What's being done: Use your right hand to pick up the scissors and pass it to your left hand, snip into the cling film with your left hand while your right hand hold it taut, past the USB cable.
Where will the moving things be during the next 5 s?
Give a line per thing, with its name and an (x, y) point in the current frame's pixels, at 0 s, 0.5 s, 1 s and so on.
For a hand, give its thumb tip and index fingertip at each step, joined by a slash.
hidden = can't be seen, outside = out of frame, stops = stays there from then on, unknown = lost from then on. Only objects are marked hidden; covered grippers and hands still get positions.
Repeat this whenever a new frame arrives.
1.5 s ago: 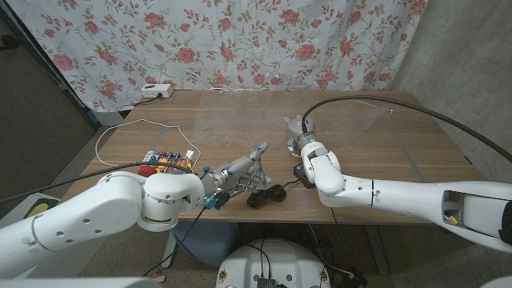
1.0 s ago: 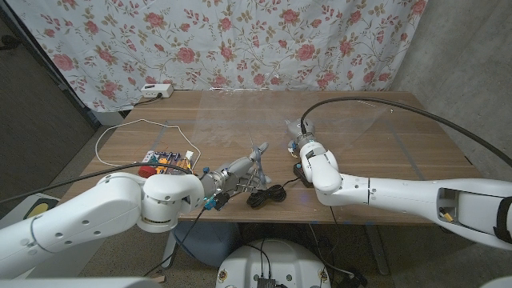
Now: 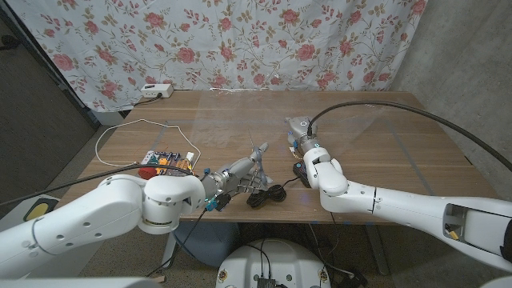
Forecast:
right robot hand: (290, 130)/(286, 119) (290, 126)/(286, 113) (290, 122)/(286, 107) (287, 118)/(285, 102) (287, 114)/(283, 99) (288, 114)/(284, 99) (289, 113)/(285, 98) (291, 113)/(288, 98) stops

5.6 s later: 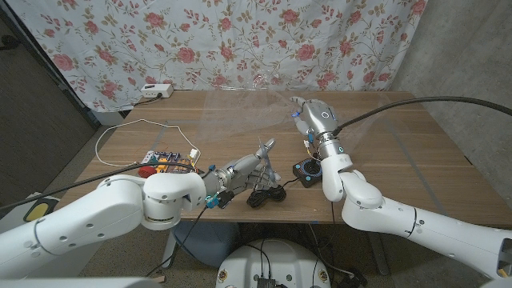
left robot hand: (274, 139)/(278, 177) (276, 137)/(280, 175) (277, 135)/(282, 172) (275, 132)/(280, 168) (273, 130)/(278, 166) (273, 131)/(278, 167) (273, 132)/(278, 168) (277, 137)/(282, 173) stops

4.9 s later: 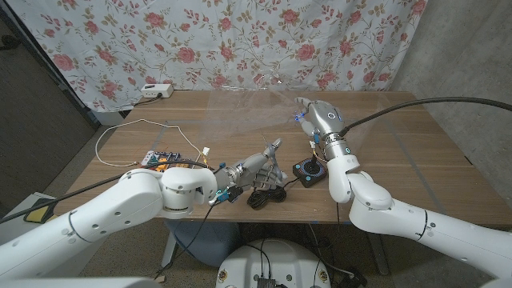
grey-handled scissors: (271, 160) (270, 158) (270, 160) (270, 161) (269, 159) (268, 157) (266, 153) (265, 150) stops
left robot hand: (280, 139)/(286, 176) (279, 137)/(285, 174) (279, 139)/(285, 176) (280, 140)/(285, 176) (279, 139)/(285, 175) (278, 137)/(284, 173) (276, 134)/(282, 170) (273, 131)/(279, 167) stops

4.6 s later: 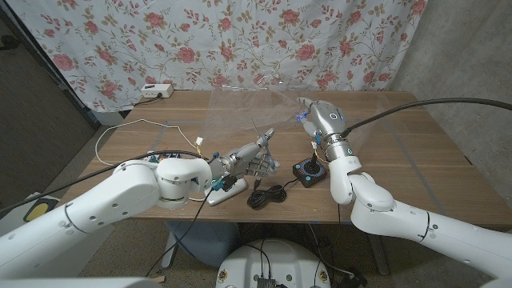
left robot hand: (273, 129)/(278, 164) (273, 129)/(278, 164) (273, 130)/(278, 163) (273, 131)/(278, 163) (275, 134)/(278, 164) (276, 137)/(278, 164) (277, 139)/(278, 165) (278, 141)/(278, 166) (280, 148)/(278, 167) (281, 153)/(278, 167) (282, 152)/(278, 167)

